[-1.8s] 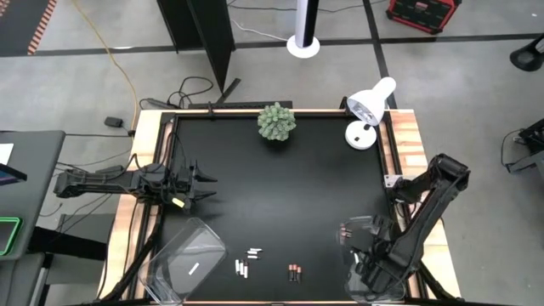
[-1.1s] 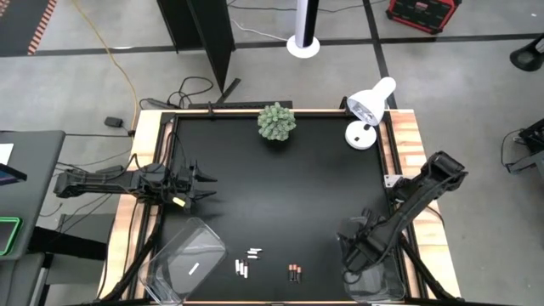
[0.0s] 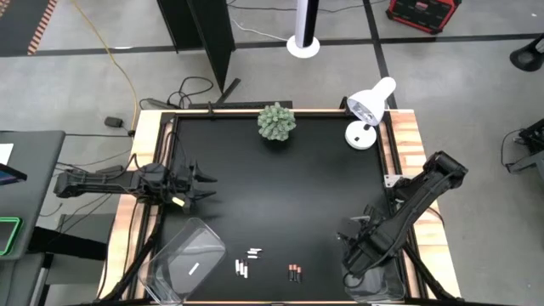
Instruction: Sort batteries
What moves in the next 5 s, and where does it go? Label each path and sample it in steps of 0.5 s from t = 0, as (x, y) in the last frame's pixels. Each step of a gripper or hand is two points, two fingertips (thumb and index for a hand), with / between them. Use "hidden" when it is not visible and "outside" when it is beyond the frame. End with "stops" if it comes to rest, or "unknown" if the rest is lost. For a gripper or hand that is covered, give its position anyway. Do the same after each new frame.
right gripper: (337, 234)/(349, 220) (309, 247)/(317, 236) (302, 256)/(310, 247) (295, 266)/(303, 258) (293, 271)/(301, 263) (294, 273)/(303, 267) (296, 275)/(304, 270) (296, 275)/(304, 271) (296, 275)/(303, 272) (296, 275)/(302, 273) (291, 271)/(296, 268)

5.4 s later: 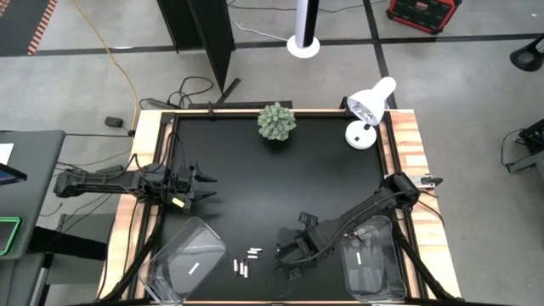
right gripper: (278, 264)/(281, 260) (287, 263)/(291, 258) (320, 266)/(323, 263) (352, 269)/(356, 267) (354, 264)/(358, 261) (355, 259)/(360, 256) (354, 257)/(360, 253) (344, 262)/(353, 256) (323, 270)/(331, 264) (281, 276)/(287, 268) (284, 276)/(291, 269)

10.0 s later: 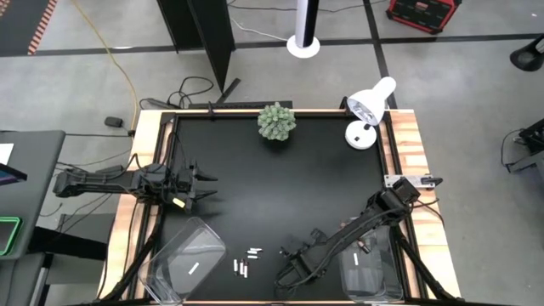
right gripper: (285, 274)/(290, 270) (272, 270)/(275, 266) (269, 263)/(273, 258) (301, 268)/(305, 264) (333, 273)/(337, 270) (351, 273)/(355, 269) (348, 270)/(356, 264) (340, 265)/(349, 257) (307, 262)/(316, 254) (292, 273)/(300, 266) (293, 275)/(303, 269)

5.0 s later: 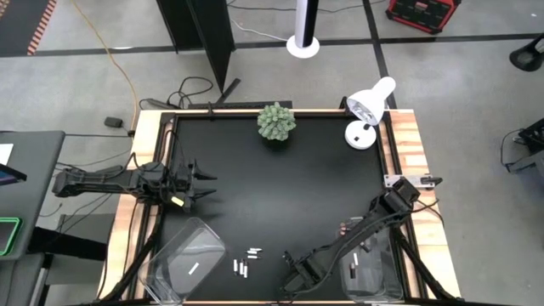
right gripper: (293, 275)/(303, 269) (294, 273)/(301, 269) (287, 272)/(291, 268) (266, 269)/(269, 265) (245, 266)/(247, 261) (230, 264)/(231, 259) (241, 263)/(243, 259) (279, 265)/(282, 261) (316, 270)/(320, 266) (353, 274)/(357, 271) (363, 272)/(369, 268)

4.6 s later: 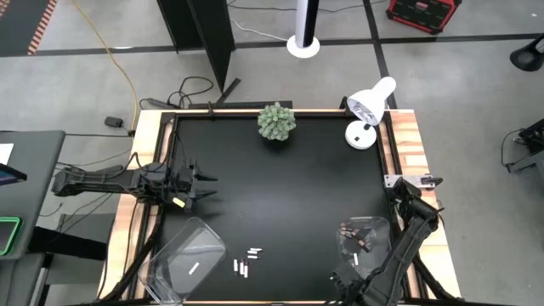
left gripper: (218, 178)/(217, 191) (218, 178)/(217, 191) (218, 178)/(217, 191) (218, 190)/(214, 202) (218, 190)/(213, 203) (219, 194)/(214, 206) (227, 210)/(220, 220) (234, 227)/(226, 234) (244, 243)/(234, 248) (255, 250)/(245, 255) (247, 241)/(237, 247)
right gripper: (360, 275)/(365, 272) (364, 271)/(371, 267) (360, 271)/(371, 264) (342, 267)/(351, 259) (286, 259)/(292, 248) (258, 257)/(262, 247) (263, 244)/(268, 234) (268, 231)/(273, 222) (273, 222)/(279, 214) (278, 230)/(285, 222) (277, 230)/(284, 222)
human hand: outside outside outside outside outside outside outside outside (464, 25)/(458, 33) (512, 109)/(508, 122) outside

